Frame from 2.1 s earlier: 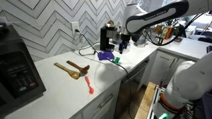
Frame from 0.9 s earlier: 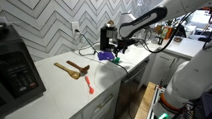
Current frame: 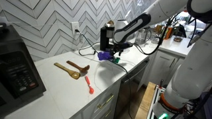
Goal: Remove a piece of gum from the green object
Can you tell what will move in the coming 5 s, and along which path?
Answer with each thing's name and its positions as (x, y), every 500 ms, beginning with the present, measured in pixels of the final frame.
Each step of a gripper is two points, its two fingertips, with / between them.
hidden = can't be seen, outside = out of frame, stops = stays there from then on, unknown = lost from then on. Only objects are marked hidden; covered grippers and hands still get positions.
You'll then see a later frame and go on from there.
gripper: (119, 56)/(113, 58) (117, 57)/(111, 58) (117, 55)/(111, 56) (122, 54)/(116, 57) (122, 56)/(117, 59) (122, 56)/(116, 59) (119, 56)/(113, 59) (117, 57)/(113, 59) (117, 57)/(113, 59) (118, 58)/(114, 59) (118, 58)/(115, 58)

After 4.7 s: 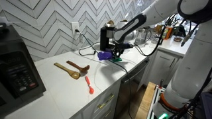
green gum pack: (117, 60) (117, 59) (118, 59) (116, 58) (117, 58) (117, 57) (118, 56) (119, 55) (118, 56) (118, 57) (118, 58)
pale stick of gum: hidden hidden (116, 58) (115, 56) (116, 55) (116, 54) (117, 53) (119, 52) (119, 52) (120, 53) (122, 54)
gripper: (118, 58)/(114, 59) (117, 58)/(116, 58) (117, 58)/(117, 58) (116, 56)/(116, 56) (116, 54)/(116, 54) (117, 53)/(117, 53) (121, 50)/(121, 50) (120, 48)/(120, 48) (121, 49)/(121, 49) (122, 51)/(122, 51) (123, 50)/(123, 50)

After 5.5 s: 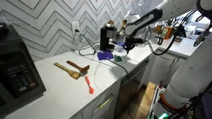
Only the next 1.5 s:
gripper: (128, 53)/(127, 53) (131, 55)/(130, 55) (132, 49)/(126, 50) (132, 41)/(126, 44)

